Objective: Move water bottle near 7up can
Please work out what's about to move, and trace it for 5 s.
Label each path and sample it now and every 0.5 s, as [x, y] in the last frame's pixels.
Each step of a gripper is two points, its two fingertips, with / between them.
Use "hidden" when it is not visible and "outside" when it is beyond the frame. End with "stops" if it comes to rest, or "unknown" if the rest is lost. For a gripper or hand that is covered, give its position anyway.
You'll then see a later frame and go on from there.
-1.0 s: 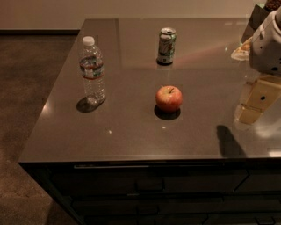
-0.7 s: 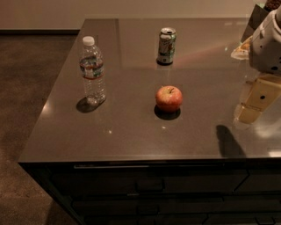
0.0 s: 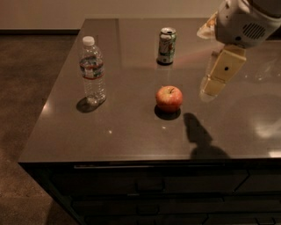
clear plastic water bottle: [93, 72] [93, 72] [93, 72] [93, 72] [93, 72] [93, 72] [92, 72] [97, 69] [112, 57] [134, 48] [149, 44]
robot gripper: [205, 99]/[199, 34] [166, 78]/[164, 18] [126, 57]/[129, 3] [104, 63]/[109, 13] [97, 73]/[102, 26] [90, 78]/[95, 33] [87, 75]/[91, 42] [91, 68]/[96, 47] [105, 56]/[111, 36] [127, 45]/[134, 27] [143, 39]/[152, 22]

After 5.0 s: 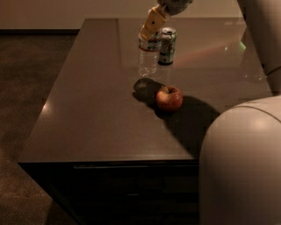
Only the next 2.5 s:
clear plastic water bottle: [149, 44] [158, 41] [167, 42] [170, 44] [173, 45] [174, 45]
robot gripper: [143, 39]/[152, 22] [150, 36]/[161, 20] [158, 37]/[173, 21] [161, 39]/[178, 24] [158, 41]/[184, 25] [153, 42]/[188, 25]

